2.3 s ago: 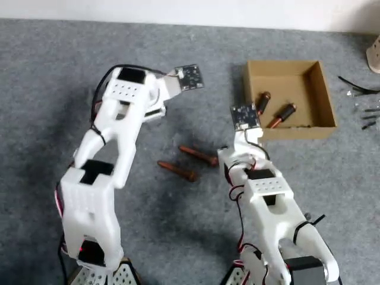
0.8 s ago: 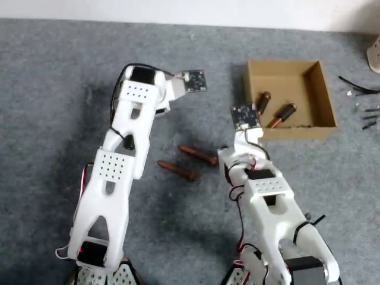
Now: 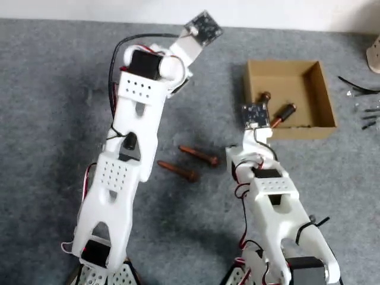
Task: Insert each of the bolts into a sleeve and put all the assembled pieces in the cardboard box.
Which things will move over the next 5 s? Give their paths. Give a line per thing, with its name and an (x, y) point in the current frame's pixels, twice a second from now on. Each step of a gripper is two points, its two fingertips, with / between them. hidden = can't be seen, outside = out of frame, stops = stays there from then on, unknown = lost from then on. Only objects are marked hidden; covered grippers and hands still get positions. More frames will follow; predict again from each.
left gripper: (148, 87)/(154, 93) (167, 101)/(173, 107) (189, 137)/(193, 145) (211, 172)/(214, 182) (219, 180)/(221, 191) (212, 170)/(217, 187) (143, 144)/(159, 163) (117, 134)/(138, 154) (145, 139)/(161, 161) (187, 155)/(190, 176) (194, 154)/(195, 169)
right gripper: (234, 146)/(249, 145) (234, 146)/(249, 145) (249, 141)/(264, 142) (264, 137)/(278, 139) (272, 136)/(286, 140) (274, 135)/(289, 140) (258, 137)/(273, 138) (245, 139)/(260, 139) (242, 140)/(256, 140) (247, 139)/(261, 140) (252, 139)/(267, 140)

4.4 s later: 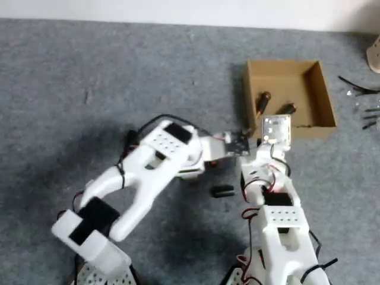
copper bolt: (199, 156) hidden hidden hidden hidden (145, 168) (138, 170) (132, 171) stops
left gripper: (186, 156)/(189, 178) (193, 154)/(194, 170) (200, 153)/(200, 163) (186, 155)/(187, 162) (166, 158)/(170, 163) (146, 161)/(154, 164) (135, 163)/(143, 164) (128, 164)/(137, 163) stops
right gripper: (246, 140)/(260, 140) (251, 139)/(266, 140) (257, 138)/(272, 141) (259, 137)/(274, 139) (260, 136)/(275, 138) (262, 134)/(276, 136) (250, 137)/(264, 137) (229, 157)/(243, 153) (213, 187)/(226, 177) (215, 193)/(226, 181) (216, 198)/(224, 183)

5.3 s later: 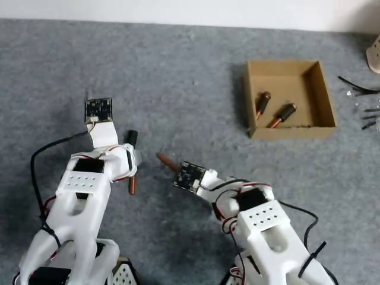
copper bolt: (132, 171) (132, 171) (132, 171) (132, 171) (132, 171) (132, 171) (132, 171) (132, 171) (131, 171) (128, 174) (125, 167)
right gripper: (216, 201)/(223, 185) (217, 202)/(224, 186) (217, 202)/(224, 186) (216, 199)/(223, 183) (217, 198)/(223, 184) (218, 197)/(224, 186) (218, 196)/(225, 186) (216, 193)/(225, 185) (215, 192)/(224, 184) (215, 192)/(224, 184) (210, 187)/(219, 179)

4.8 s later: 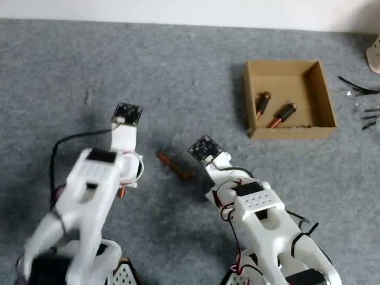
copper bolt: (126, 175) (123, 154) (119, 133) (131, 122) (167, 129) (177, 136) (179, 139) (179, 141) (178, 144) (179, 147) (184, 154)
black sleeve: hidden hidden hidden (191, 163) (192, 159) (193, 159) (194, 159) (193, 163) (193, 166) (193, 170) (193, 172)
left gripper: (125, 167)/(133, 169) (118, 146)/(128, 148) (112, 126)/(123, 126) (122, 116)/(135, 115) (157, 124)/(171, 122) (167, 130)/(181, 129) (168, 133)/(183, 132) (170, 135)/(183, 133) (169, 137)/(181, 134) (171, 140)/(182, 138) (177, 147)/(188, 144)
right gripper: (215, 192)/(224, 183) (203, 180)/(213, 172) (191, 168)/(201, 161) (184, 160)/(195, 153) (184, 155)/(196, 149) (185, 156)/(198, 149) (186, 157)/(199, 150) (186, 161)/(199, 154) (186, 164)/(199, 158) (186, 169)/(199, 162) (187, 172)/(199, 164)

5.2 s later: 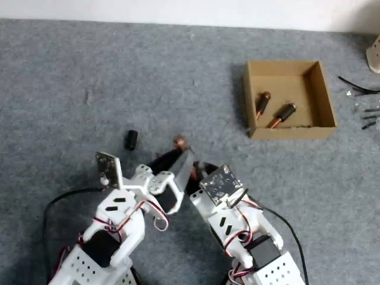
copper bolt: (186, 157) (189, 157) (198, 178) (212, 211) (215, 216) stops
black sleeve: (194, 172) (193, 168) (194, 164) (198, 162) (205, 159) (217, 155) (237, 148) (256, 141) (261, 138) (271, 135) (276, 136)
left gripper: (180, 150)/(191, 147) (183, 150)/(192, 149) (183, 151)/(201, 155) (167, 145)/(197, 150) (149, 136)/(177, 133) (163, 151)/(193, 155) (185, 178)/(214, 196) (196, 190)/(216, 222) (203, 197)/(217, 226) (210, 200)/(220, 225) (212, 198)/(222, 221)
right gripper: (188, 172)/(199, 164) (187, 167)/(199, 159) (188, 162)/(200, 155) (191, 159)/(202, 152) (197, 155)/(209, 149) (209, 150)/(222, 145) (229, 142)/(243, 139) (248, 133)/(262, 134) (254, 130)/(268, 131) (264, 127)/(278, 127) (270, 128)/(283, 129)

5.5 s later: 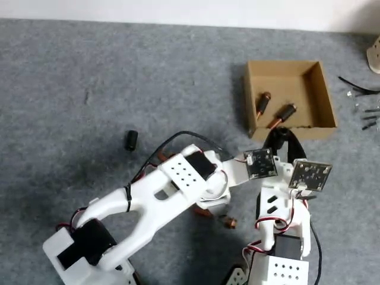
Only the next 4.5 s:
copper bolt: (216, 217) (216, 217) (216, 217) (216, 217) (216, 217) hidden hidden hidden (189, 157) (156, 128)
black sleeve: (282, 137) (290, 137) (309, 142) (326, 152) (343, 162) (343, 162) (343, 162) (342, 162) (319, 157) (237, 150)
left gripper: (214, 197)/(223, 217) (217, 201)/(226, 223) (220, 207)/(229, 229) (217, 209)/(219, 238) (214, 211)/(210, 248) (218, 226)/(217, 236) (195, 197)/(198, 205) (182, 176)/(189, 182) (186, 151)/(198, 152) (151, 123)/(167, 119)
right gripper: (275, 129)/(289, 130) (283, 129)/(297, 131) (305, 134)/(318, 137) (322, 143)/(335, 147) (339, 153)/(351, 157) (339, 153)/(351, 157) (338, 153)/(350, 157) (338, 153)/(350, 157) (315, 148)/(328, 151) (229, 144)/(243, 141)

